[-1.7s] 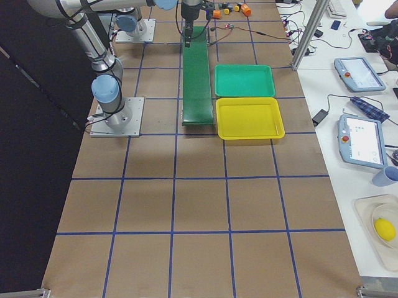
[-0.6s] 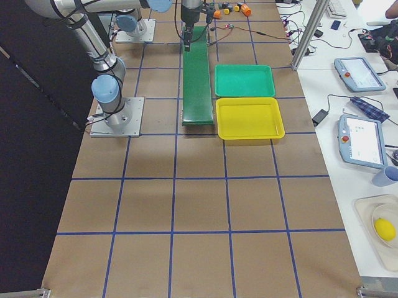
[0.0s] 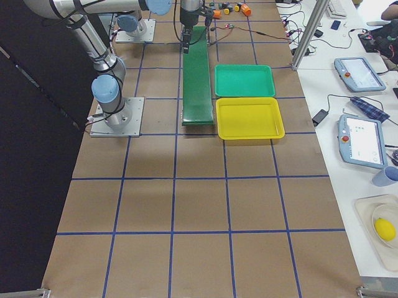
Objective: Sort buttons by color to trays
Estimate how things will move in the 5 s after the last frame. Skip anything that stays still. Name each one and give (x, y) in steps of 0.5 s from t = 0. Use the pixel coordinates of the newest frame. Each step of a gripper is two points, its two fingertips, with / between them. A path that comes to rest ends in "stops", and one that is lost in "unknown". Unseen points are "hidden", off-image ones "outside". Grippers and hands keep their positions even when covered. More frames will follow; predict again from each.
orange cylinder: (215, 14) (215, 14) (215, 14) (215, 14) (215, 14) (213, 14) (207, 16) (200, 25) (194, 32) (194, 34) (195, 36)
robot's left gripper: outside outside outside/(213, 2) (218, 6)/(215, 11) (218, 14)/(215, 19) (218, 14)/(216, 17) (209, 17)/(204, 19) (200, 26)/(194, 28) (203, 26)/(193, 29) (214, 5)/(205, 9) outside/(208, 3)
robot's right gripper: (189, 41)/(186, 53) (188, 41)/(185, 52) (187, 43)/(184, 54) (186, 45)/(183, 56) (185, 45)/(182, 56) (185, 44)/(182, 55) (185, 44)/(182, 55) (185, 47)/(181, 57) (185, 49)/(182, 59) (187, 49)/(183, 59) (188, 51)/(183, 61)

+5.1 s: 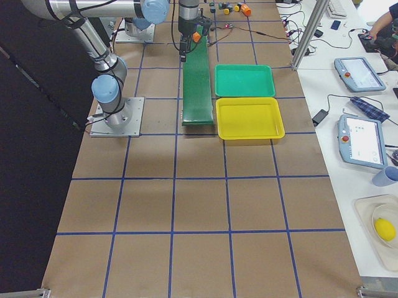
orange cylinder: (195, 36) (195, 38) (195, 39) (195, 41) (195, 43) (195, 45) (195, 46) (195, 48) (195, 50) (195, 52) (195, 54)
green push button: (212, 7) (212, 7) (212, 7) (211, 7) (208, 10) (202, 18) (200, 26) (198, 33) (198, 36) (198, 38) (198, 40)
robot's left gripper: outside/(208, 3) (219, 6)/(209, 9) (219, 10)/(210, 13) (217, 10)/(212, 11) (215, 13)/(210, 14) (208, 23)/(203, 25) (204, 30)/(198, 32) (215, 14)/(205, 19) outside/(229, 2) (250, 2)/(243, 8) (250, 7)/(243, 12)
robot's right gripper: (188, 51)/(183, 62) (188, 53)/(182, 64) (187, 53)/(181, 63) (186, 45)/(182, 58) (185, 44)/(182, 57) (185, 44)/(182, 57) (183, 45)/(181, 58) (182, 48)/(180, 60) (182, 50)/(179, 63) (182, 53)/(179, 64) (183, 54)/(180, 65)

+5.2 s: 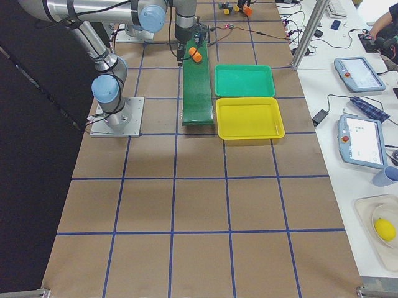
orange cylinder: (195, 55) (195, 56) (195, 59) (196, 61) (196, 63) (196, 65) (197, 67) (197, 69) (197, 71) (197, 74) (197, 76)
orange cylinder: (246, 10) (245, 11) (233, 12) (216, 13) hidden hidden hidden hidden hidden hidden hidden
green push button: (198, 40) (198, 42) (198, 44) (198, 46) (199, 48) (199, 50) (199, 51) (199, 54) (199, 56) (200, 58) (200, 60)
robot's left gripper: (250, 8)/(243, 13) (248, 13)/(244, 15) (241, 12)/(237, 13) (218, 15)/(212, 16) (205, 30)/(199, 31) (201, 32)/(194, 34) (210, 17)/(199, 22) outside/(223, 2) outside/(239, 2) (245, 2)/(245, 8) (245, 4)/(246, 9)
robot's right gripper: (183, 54)/(180, 66) (183, 54)/(180, 66) (185, 54)/(181, 65) (191, 52)/(187, 64) (191, 53)/(187, 65) (192, 50)/(189, 63) (195, 49)/(193, 62) (195, 51)/(193, 64) (195, 52)/(193, 65) (194, 53)/(192, 66) (195, 57)/(193, 69)

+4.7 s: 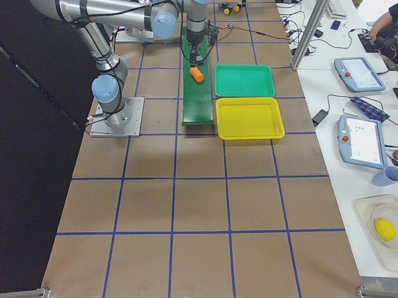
orange cylinder: (197, 74) (197, 76) (197, 78) (197, 81) (197, 83) (197, 85) (197, 87) (197, 89) (197, 91) (198, 93) (198, 95)
orange cylinder: hidden hidden (194, 45) (194, 47) (194, 49) (194, 50) (194, 52) (194, 54) (195, 56) (195, 58) hidden
green push button: (200, 58) (200, 61) (200, 63) (200, 65) (200, 67) (200, 68) (200, 71) (200, 73) (200, 74) (200, 76) (200, 78)
robot's left gripper: (246, 2)/(246, 8) (244, 4)/(245, 10) (241, 7)/(243, 13) (241, 10)/(243, 13) (243, 9)/(244, 12) (239, 12)/(241, 15) (219, 21)/(221, 24) (205, 27)/(205, 31) (202, 32)/(203, 36) (213, 16)/(215, 22) outside/(229, 4)
robot's right gripper: (195, 54)/(192, 67) (196, 58)/(194, 70) (197, 59)/(195, 72) (197, 59)/(195, 71) (201, 55)/(198, 67) (207, 55)/(197, 66) (209, 58)/(197, 67) (214, 64)/(200, 72) (217, 67)/(203, 72) (216, 67)/(202, 71) (214, 75)/(200, 80)

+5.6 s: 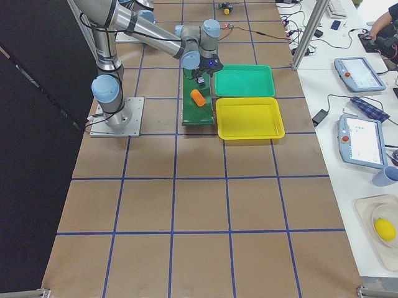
orange cylinder: (198, 98) (198, 100) (198, 103) (198, 105) (198, 107) (198, 110) (199, 113) (199, 115) (200, 119) (206, 129) (211, 139)
orange cylinder: hidden hidden hidden hidden hidden (197, 71) (197, 73) (197, 75) (197, 78) (197, 80) (198, 82)
green push button: (201, 81) (201, 83) (200, 85) (204, 86) (219, 83) (233, 80) (240, 86) (242, 89) stops
yellow push button: hidden hidden hidden hidden hidden (195, 52) (195, 53) (196, 55) (196, 57) (196, 59) (196, 61)
green push button: (223, 6) (223, 4) (223, 2) (220, 3) (212, 15) (203, 26) hidden hidden hidden hidden hidden
robot's left gripper: outside/(228, 1) (228, 2)/(227, 7) (227, 6)/(226, 9) outside/(225, 1) (217, 7)/(217, 9) (204, 27)/(204, 30) (199, 35)/(199, 38) (205, 24)/(205, 31) (226, 2)/(227, 8) (234, 1)/(237, 6) (232, 8)/(235, 13)
robot's right gripper: (211, 77)/(197, 82) (211, 77)/(197, 81) (207, 81)/(194, 85) (203, 86)/(194, 89) (211, 81)/(205, 83) (233, 77)/(227, 80) (244, 84)/(239, 87) (248, 79)/(236, 86) (237, 63)/(225, 70) (229, 58)/(216, 65) (227, 58)/(214, 65)

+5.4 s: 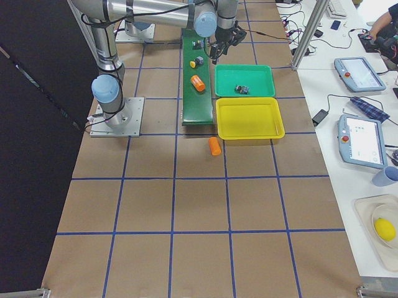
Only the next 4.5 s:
orange cylinder: (198, 83) (198, 85) (198, 88) (198, 90) (198, 92) (198, 94) (198, 97) (198, 99) (199, 101) (199, 104)
yellow push button: (197, 62) (197, 64) (197, 66) (197, 68) (197, 70) (197, 73) (197, 75) (197, 77) (197, 79) (197, 81)
green push button: (198, 45) (198, 46) (198, 48) (198, 50) (199, 52) (199, 53) (199, 55) (199, 57) hidden hidden
robot's left gripper: (231, 10)/(234, 14) (230, 9)/(231, 11) (223, 7)/(224, 10) (206, 24)/(205, 27) (203, 33)/(202, 36) (201, 33)/(200, 37) (208, 18)/(207, 26) outside/(217, 5) outside outside
robot's right gripper: (225, 56)/(215, 64) (221, 54)/(217, 65) (219, 55)/(218, 66) (217, 56)/(218, 68) (217, 56)/(218, 68) (217, 56)/(218, 69) (214, 58)/(216, 70) (208, 65)/(209, 78) (204, 66)/(207, 78) (196, 70)/(200, 82)

